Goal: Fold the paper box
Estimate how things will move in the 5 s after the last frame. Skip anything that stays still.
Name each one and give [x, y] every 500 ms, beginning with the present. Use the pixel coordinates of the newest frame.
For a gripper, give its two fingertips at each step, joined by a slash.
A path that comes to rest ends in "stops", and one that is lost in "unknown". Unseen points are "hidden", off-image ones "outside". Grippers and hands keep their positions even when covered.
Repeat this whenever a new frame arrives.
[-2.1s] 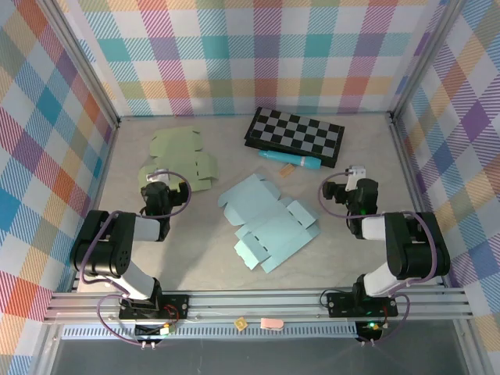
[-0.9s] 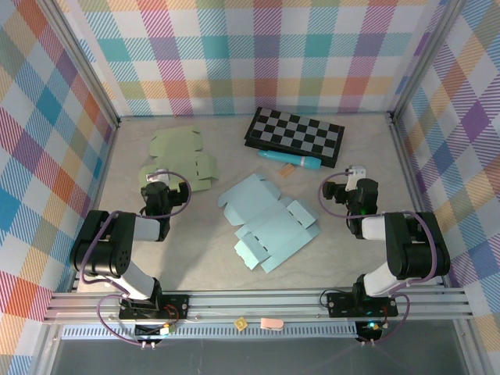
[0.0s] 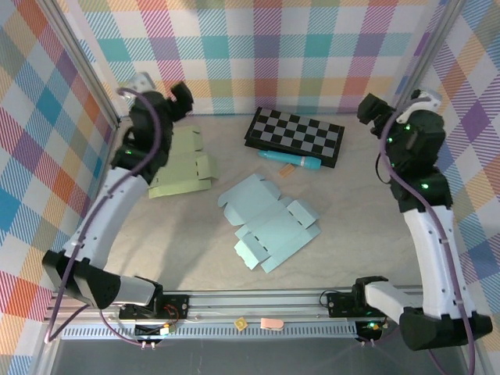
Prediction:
light blue paper box: [268, 222] [268, 222] [267, 222] [265, 221] [265, 220] [269, 222] [279, 213] [282, 210] [285, 206] [286, 202] [291, 196]
small wooden block: [287, 170] [287, 170] [287, 170] [287, 170] [287, 170] [287, 170] [287, 170] [287, 170] [287, 170] [287, 170] [296, 174]
robot's left gripper: [149, 104]/[177, 89] [226, 233]/[240, 228] [241, 238]/[251, 237] [237, 235]/[251, 236] [237, 237]/[249, 237] [246, 238]/[246, 238] [258, 225]/[258, 225] [265, 215]/[265, 214] [267, 214]/[267, 213] [266, 213]/[267, 212] [252, 194]/[268, 184]
robot's right gripper: [370, 98]/[400, 113] [312, 212]/[325, 224] [303, 227]/[314, 241] [302, 236]/[313, 250] [302, 239]/[312, 253] [301, 240]/[311, 255] [301, 234]/[310, 250] [304, 230]/[311, 248] [304, 220]/[308, 235] [309, 213]/[310, 216] [319, 180]/[319, 181]

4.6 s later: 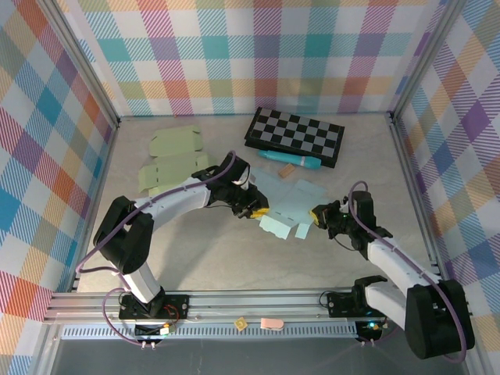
light blue paper box: [286, 201] [293, 195] [299, 189] [297, 195] [293, 204] [289, 210] [288, 211] [281, 217] [269, 226] [273, 222] [273, 223]
small wooden block: [287, 170] [299, 175] [311, 181] hidden hidden hidden hidden hidden hidden hidden hidden
robot's left gripper: [265, 213]/[269, 211] [248, 183]/[262, 173] [252, 185]/[262, 177] [250, 197]/[261, 190] [225, 202]/[239, 193] [228, 201]/[252, 202] [233, 200]/[256, 205] [243, 203]/[243, 203] [233, 201]/[233, 201] stops
robot's right gripper: [310, 212]/[310, 212] [321, 171]/[321, 172] [319, 160]/[319, 160] [312, 174]/[312, 174] [287, 172]/[288, 172] [277, 170]/[277, 170] [276, 170]/[276, 170] [274, 178]/[278, 187] [277, 177]/[281, 196] [276, 179]/[277, 190] [275, 185]/[276, 188]

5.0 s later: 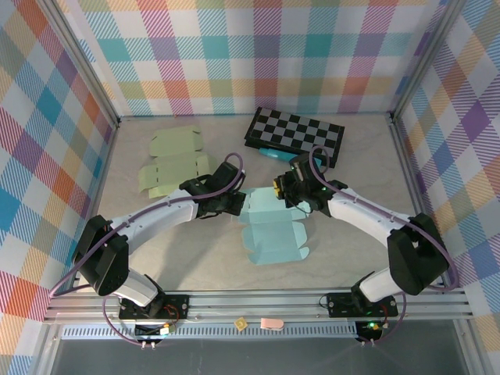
light blue paper box: [273, 223] [274, 222] [275, 220] [276, 218] [276, 211] [276, 205] [276, 201] [278, 200] [279, 203] [281, 204] [283, 205]
robot's left gripper: [235, 201]/[235, 201] [227, 190]/[245, 188] [246, 197]/[263, 186] [255, 196]/[269, 182] [250, 185]/[263, 171] [222, 204]/[223, 204] [236, 198]/[238, 193] [248, 195]/[249, 189] [247, 202]/[248, 194] [251, 204]/[253, 195] [254, 209]/[256, 199]
robot's right gripper: [275, 185]/[276, 188] [274, 187]/[274, 187] [274, 186]/[274, 186] [274, 183]/[274, 183] [275, 183]/[275, 183] [283, 171]/[283, 171] [288, 167]/[288, 168] [291, 165]/[291, 166] [293, 170]/[293, 170] stops

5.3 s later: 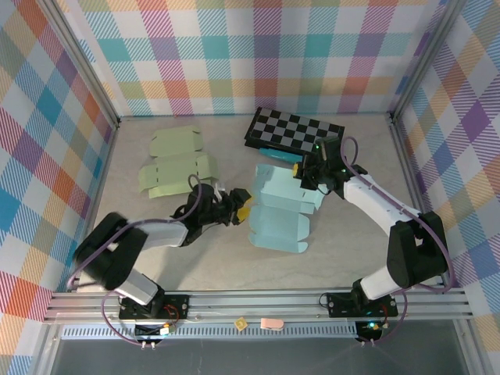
light blue paper box: [284, 205] [273, 213] [271, 215] [274, 213] [276, 209] [277, 206] [278, 203] [276, 201] [275, 200] stops
robot's left gripper: [250, 209]/[254, 198] [221, 198]/[233, 187] [216, 210]/[223, 208] [218, 222]/[225, 221] [221, 214]/[230, 215] [234, 213]/[242, 215] [244, 210]/[250, 212] [241, 208]/[249, 210] [241, 207]/[248, 209] [241, 204]/[248, 205] [241, 199]/[247, 200]
robot's right gripper: [295, 170]/[295, 171] [274, 179]/[274, 179] [265, 184]/[265, 184] [258, 186]/[258, 186] [259, 185]/[259, 186] [261, 183]/[261, 184] [260, 181]/[260, 181] [261, 181]/[261, 182] [259, 181]/[259, 182] [259, 180]/[259, 180] [260, 177]/[260, 177]

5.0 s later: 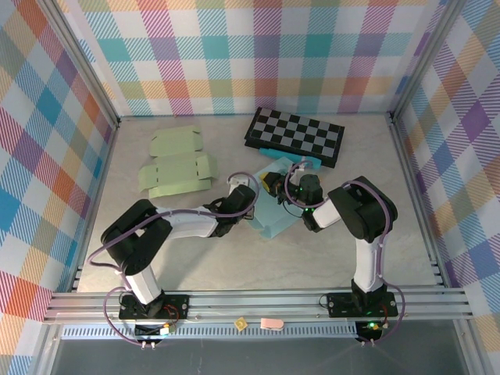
light blue paper box: [277, 197] [276, 198] [275, 199] [269, 195] [263, 206] [263, 209] [263, 209] [264, 207] [264, 205] [264, 202] [264, 201]
robot's left gripper: [241, 200]/[247, 200] [244, 195]/[245, 195] [244, 194]/[245, 194] [238, 185]/[239, 185] [231, 198]/[232, 198] [231, 200]/[231, 200] [231, 200]/[232, 200] [232, 198]/[233, 198] [233, 193]/[233, 193] stops
robot's right gripper: [260, 177]/[260, 177] [262, 174]/[262, 174] [262, 168]/[264, 182] [292, 138]/[297, 160] [287, 152]/[297, 170] [275, 161]/[288, 175] [269, 167]/[279, 177] [270, 168]/[272, 171] [280, 170]/[288, 178] [282, 187]/[290, 194] [284, 186]/[292, 193]

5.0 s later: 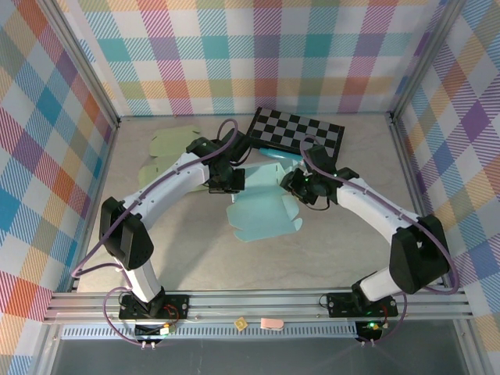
light blue paper box: [264, 201] [264, 200] [263, 201] [264, 201] [270, 173] [271, 159] [272, 158] [272, 160] stops
robot's left gripper: [232, 190]/[233, 190] [233, 190]/[233, 190] [233, 190]/[233, 190] [232, 189]/[233, 189] [241, 167]/[241, 167] [245, 154]/[245, 154] [247, 156]/[248, 156] [247, 159]/[248, 158] [245, 163]/[246, 162] stops
robot's right gripper: [284, 186]/[292, 193] [279, 179]/[286, 184] [272, 184]/[279, 188] [267, 174]/[277, 180] [318, 125]/[322, 134] [309, 135]/[312, 143] [306, 126]/[308, 133] [298, 133]/[301, 139] [295, 135]/[300, 140] [291, 139]/[296, 142] [306, 128]/[311, 131]

